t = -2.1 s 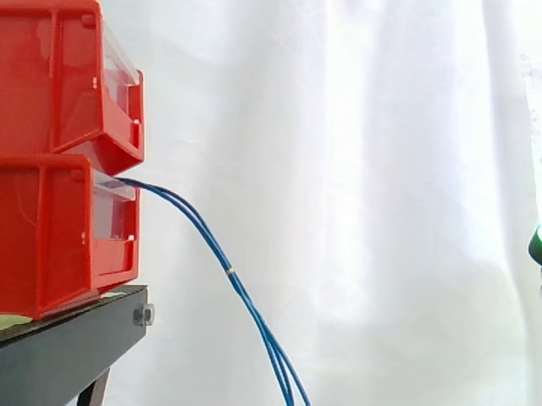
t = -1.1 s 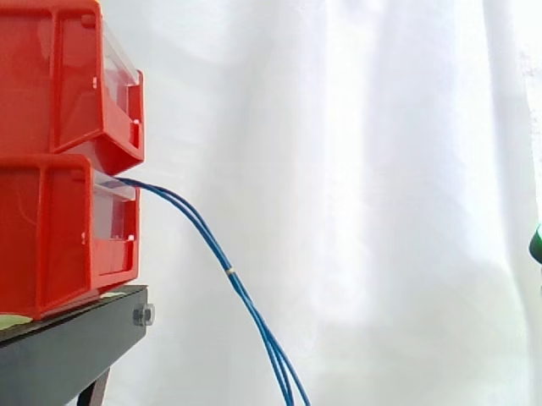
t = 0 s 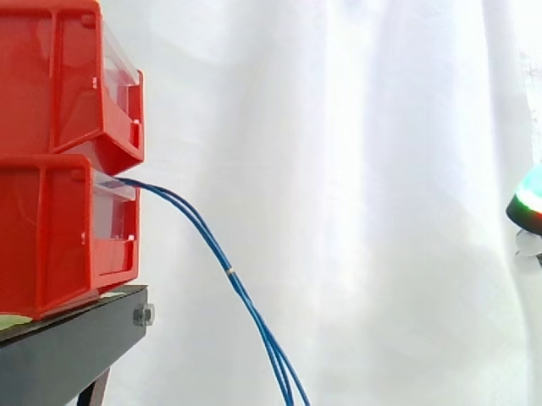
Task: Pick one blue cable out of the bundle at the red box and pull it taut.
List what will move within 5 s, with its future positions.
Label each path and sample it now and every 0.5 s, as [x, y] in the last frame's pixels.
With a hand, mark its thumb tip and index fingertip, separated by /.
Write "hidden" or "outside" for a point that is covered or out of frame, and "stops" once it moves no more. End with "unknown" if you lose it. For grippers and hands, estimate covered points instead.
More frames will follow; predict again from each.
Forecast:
five-fingered robot hand: [540, 114]/[525, 197] [540, 144]/[477, 217] [525, 155]/[413, 220] [442, 199]/[330, 266] [389, 223]/[290, 274] [346, 232]/[256, 277] [333, 218]/[247, 266] [281, 273]/[196, 321] [274, 269]/[190, 317] [267, 264]/[183, 313] [258, 255]/[186, 300]

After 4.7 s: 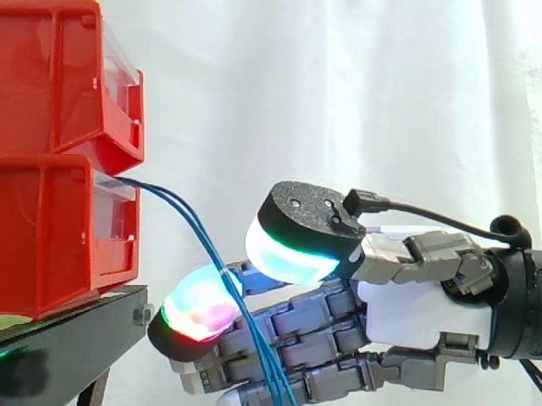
blue cable: [224, 267] [244, 267] [253, 267] [254, 266] [251, 267] [253, 269] [286, 260] [307, 254] [308, 254] [310, 255] [319, 248]
blue cable: [221, 266] [239, 263] [247, 263] [249, 263] [246, 263] [248, 264] [277, 255] [296, 248] [297, 248] [299, 249] [308, 242]
blue cable: [218, 266] [236, 264] [245, 264] [246, 263] [243, 264] [245, 265] [274, 255] [292, 248] [293, 248] [294, 248] [304, 241]
five-fingered robot hand: [264, 262]/[180, 311] [253, 251]/[190, 293] [246, 250]/[198, 284] [244, 252]/[202, 281] [250, 264]/[210, 293] [260, 274]/[223, 304] [272, 247]/[238, 275] [279, 229]/[246, 256] [280, 229]/[249, 258] [281, 229]/[253, 259] [287, 224]/[251, 248]

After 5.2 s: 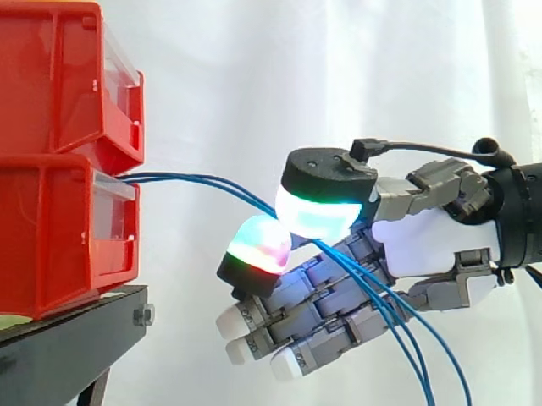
blue cable: [324, 245] [328, 242] [324, 240] [325, 241] [325, 240] [324, 237] [323, 234] [329, 237] [327, 238] [329, 236] [336, 236]
blue cable: [313, 239] [316, 236] [318, 237] [316, 238] [316, 236] [316, 234] [317, 231] [319, 232] [316, 233] [321, 233] [325, 233]
five-fingered robot hand: [292, 223]/[250, 244] [275, 200]/[257, 242] [278, 205]/[257, 242] [285, 223]/[257, 242] [284, 220]/[257, 239] [281, 211]/[256, 236] [278, 202]/[256, 233] [300, 211]/[252, 233] [284, 176]/[250, 233] [274, 197]/[253, 234] [275, 198]/[255, 234]

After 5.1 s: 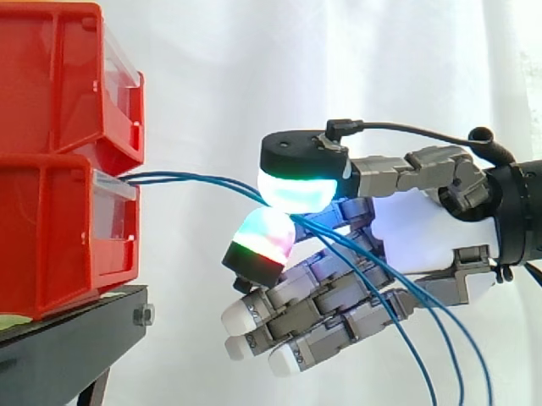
blue cable: [338, 236] [323, 237] [319, 229] [318, 228] [316, 227] [321, 227] [328, 228] [329, 229] [329, 229] [324, 227] [321, 224]
blue cable: [326, 233] [313, 233] [313, 227] [312, 226] [311, 226] [315, 225] stops
five-fingered robot hand: [275, 199]/[256, 233] [276, 200]/[251, 234] [278, 199]/[252, 228] [277, 198]/[250, 226] [277, 197]/[249, 225] [278, 194]/[248, 224] [278, 189]/[248, 222] [275, 185]/[248, 222] stops

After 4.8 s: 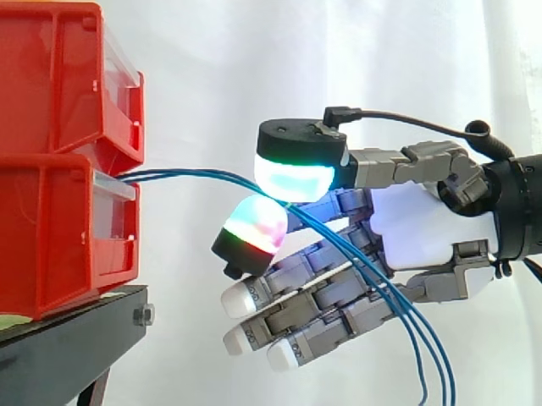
blue cable: [321, 227] [321, 221] [319, 223] [321, 221] [322, 223] [327, 219] [336, 217] [346, 216] [349, 217] [343, 219] [345, 215]
blue cable: [316, 226] [319, 222] [316, 224] [318, 221] [319, 224] [324, 220] [324, 216] [323, 214] [321, 214] stops
blue cable: [311, 225] [314, 223] [308, 223] [306, 219] [311, 221] [318, 217] [319, 214] stops
five-fingered robot hand: [273, 187]/[247, 222] [273, 184]/[249, 217] [277, 190]/[249, 221] [293, 224]/[250, 220] [295, 194]/[244, 218] [279, 176]/[243, 212] [277, 177]/[245, 209] [279, 180]/[246, 208] [276, 177]/[246, 208] [274, 177]/[245, 209] [276, 172]/[244, 205]

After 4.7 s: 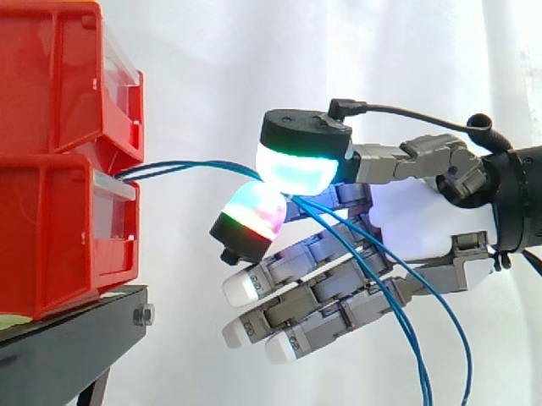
blue cable: [340, 219] [347, 213] [354, 207] [357, 203] [342, 205] [342, 211] [340, 216] [336, 221] [335, 224] [339, 224] [342, 221]
blue cable: [314, 215] [319, 210] [324, 206] [327, 202] [320, 203] [316, 208] [313, 213] [310, 217] [307, 220] [310, 220] [312, 219]
blue cable: [312, 215] [318, 211] [325, 208] [328, 205] [319, 205] [303, 209] [301, 213] [303, 217] [299, 222] [265, 236] [226, 255]
five-fingered robot hand: [274, 178]/[245, 209] [277, 168]/[244, 203] [280, 157]/[244, 197] [281, 151]/[243, 192] [275, 159]/[242, 193] [280, 178]/[245, 200] [280, 183]/[246, 206] [278, 184]/[247, 213] [278, 192]/[248, 218] [287, 202]/[248, 217] [286, 186]/[245, 212]

